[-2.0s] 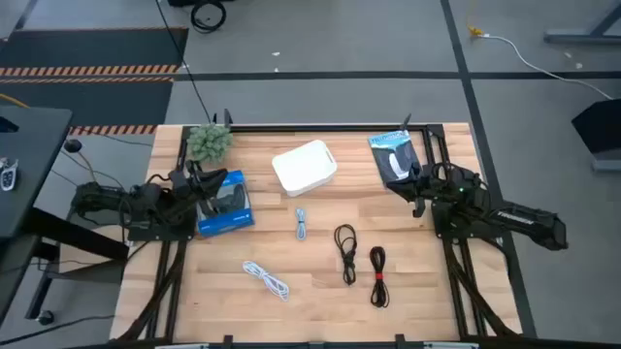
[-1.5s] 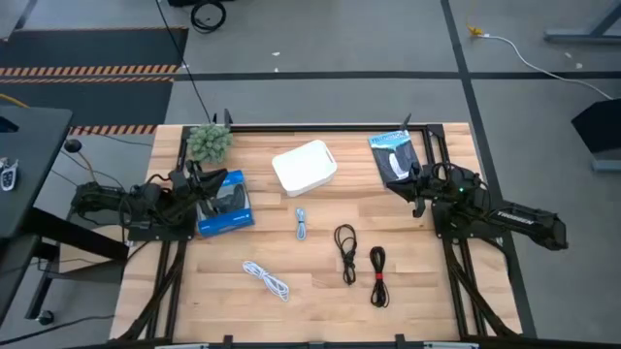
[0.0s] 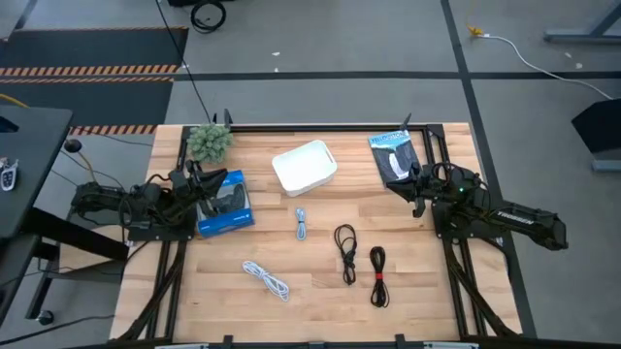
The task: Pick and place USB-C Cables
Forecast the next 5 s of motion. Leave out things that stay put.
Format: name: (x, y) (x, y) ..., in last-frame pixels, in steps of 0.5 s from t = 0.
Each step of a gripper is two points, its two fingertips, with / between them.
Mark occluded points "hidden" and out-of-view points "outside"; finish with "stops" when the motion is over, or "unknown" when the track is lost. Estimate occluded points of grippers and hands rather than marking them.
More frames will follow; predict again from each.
robot's right gripper: (386, 184)/(386, 183) (407, 148)/(406, 148) (402, 151)/(401, 151) (390, 161)/(390, 161) (395, 141)/(395, 141) (397, 137)/(397, 137) (404, 128)/(404, 128) (410, 130)/(410, 130) (421, 117)/(421, 117) (401, 127)/(401, 127) (367, 168)/(367, 168)

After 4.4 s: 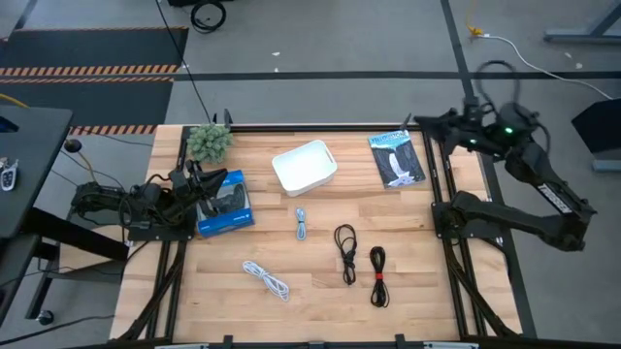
robot's right gripper: (410, 119)/(410, 119) (374, 157)/(374, 157) (353, 223)/(353, 223) (375, 277)/(373, 275) (385, 283)/(375, 273) (382, 283)/(372, 276) (388, 281)/(377, 277) (387, 280)/(376, 277) (387, 279)/(377, 275) (383, 279)/(378, 277) (374, 270)/(370, 268)

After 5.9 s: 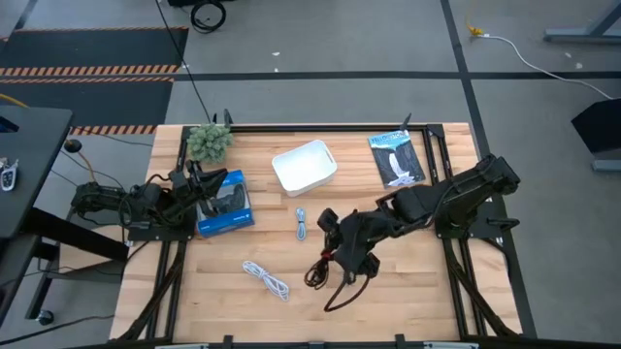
black cable bundle with red tie: (326, 258) (309, 239) (291, 220) (285, 198) (284, 172) (285, 157) (288, 159) (292, 161) (295, 161) stops
robot's right gripper: (327, 260)/(323, 256) (311, 236)/(308, 231) (291, 222)/(289, 215) (285, 201)/(283, 195) (281, 175)/(280, 168) (282, 153)/(281, 147) (287, 155)/(287, 150) (289, 154)/(288, 150) (295, 159)/(294, 155) stops

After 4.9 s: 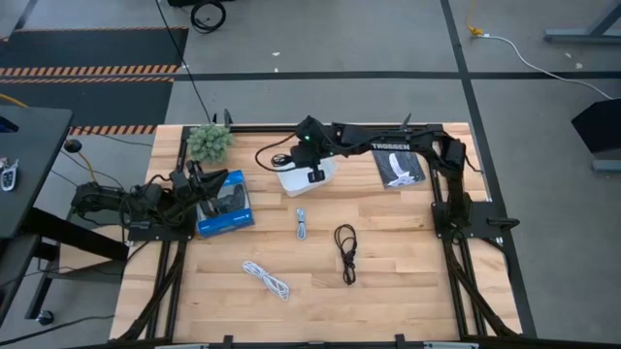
black cable bundle with red tie: (298, 159) (301, 161) (305, 165) (311, 170) (311, 172) hidden hidden hidden (311, 172) stops
robot's right gripper: (296, 160)/(295, 155) (301, 164)/(301, 160) (302, 165)/(301, 161) (312, 175)/(311, 170) (310, 175)/(308, 167) (305, 168)/(302, 160) (311, 186)/(307, 178) (327, 217)/(321, 209) (306, 231)/(299, 223) (298, 235)/(292, 226) (282, 247)/(280, 237)

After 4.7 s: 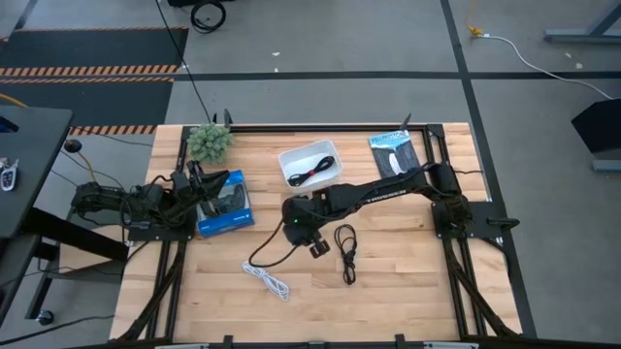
robot's right gripper: (297, 241)/(292, 232) (262, 249)/(261, 240) (241, 252)/(234, 242) (233, 248)/(227, 234) (222, 278)/(219, 263) (234, 293)/(231, 280) (250, 292)/(245, 276) (254, 288)/(247, 265) (265, 284)/(260, 263) (271, 283)/(268, 266) (271, 279)/(269, 274)

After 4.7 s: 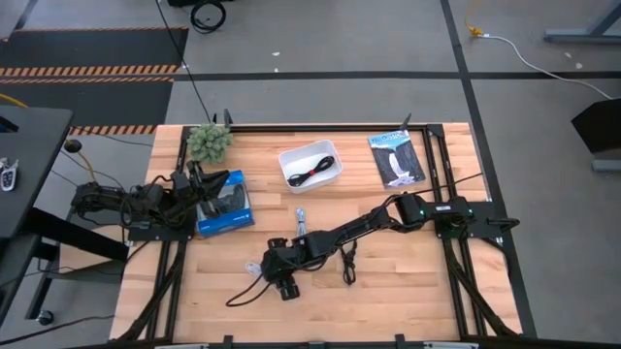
large white cable bundle: (270, 278) (274, 276) (278, 273) (281, 270) (268, 248) (254, 226) (259, 198) (269, 169) (288, 145) (303, 143) (311, 152)
robot's right gripper: (271, 281)/(268, 270) (272, 278)/(271, 276) (277, 276)/(276, 274) (280, 270)/(279, 269) (271, 267)/(270, 265) (254, 228)/(253, 225) (262, 181)/(262, 179) (271, 159)/(270, 157) (290, 142)/(290, 140) (303, 136)/(303, 134) (313, 143)/(312, 142)

